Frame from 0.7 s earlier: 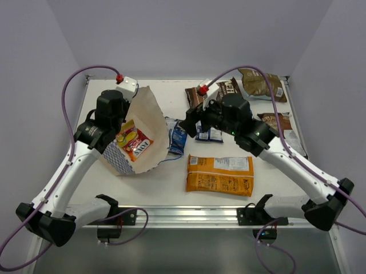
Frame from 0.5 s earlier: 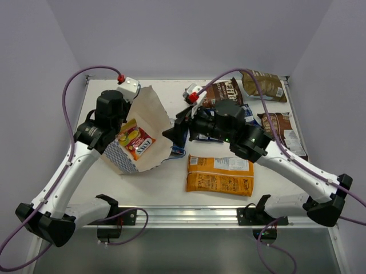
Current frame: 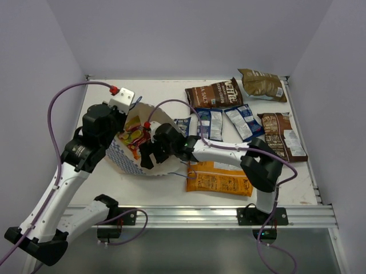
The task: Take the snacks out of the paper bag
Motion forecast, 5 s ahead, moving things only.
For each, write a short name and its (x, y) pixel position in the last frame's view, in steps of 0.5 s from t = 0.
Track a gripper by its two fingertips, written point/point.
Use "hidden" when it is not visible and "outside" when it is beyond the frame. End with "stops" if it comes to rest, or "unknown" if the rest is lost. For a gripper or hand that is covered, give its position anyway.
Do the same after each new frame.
blue checkered paper bag: (142, 143) (143, 142) (144, 141) (145, 137) (146, 135) (145, 138) (142, 134) (129, 127) (128, 126) (131, 121) (129, 102)
colourful Fox's candy packet: (134, 137) (133, 138) (134, 137) (133, 135) (132, 134) (137, 139) (143, 131) (172, 100) (212, 130) (234, 149) (235, 150)
robot's left gripper: (121, 111)/(121, 111) (136, 120)/(136, 120) (134, 109)/(134, 109) (142, 114)/(142, 114) (144, 117)/(144, 117) (136, 115)/(136, 115) (127, 113)/(127, 113) (106, 109)/(106, 109) (105, 108)/(105, 108) (104, 104)/(104, 104) (104, 87)/(104, 87)
robot's right gripper: (141, 165)/(154, 156) (133, 151)/(149, 144) (129, 146)/(146, 140) (132, 138)/(150, 134) (137, 134)/(139, 134) (144, 141)/(144, 141) (148, 134)/(148, 134) (177, 106)/(177, 106) (231, 131)/(231, 131) (226, 144)/(244, 149) (232, 122)/(252, 126)

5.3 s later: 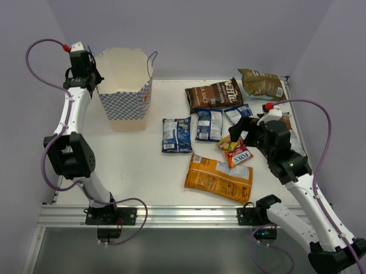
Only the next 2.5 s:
blue checkered paper bag: (125, 88) (112, 83) stops
robot's left gripper: (95, 78)/(96, 78) (80, 78)/(96, 71) (75, 81)/(95, 73) (66, 80)/(88, 72) (66, 92)/(95, 89) (49, 111)/(81, 106)
robot's right gripper: (230, 128)/(249, 131) (229, 130)/(248, 132) (226, 133)/(245, 132) (223, 136)/(242, 133) (253, 124)/(276, 121) (306, 138)/(337, 140)

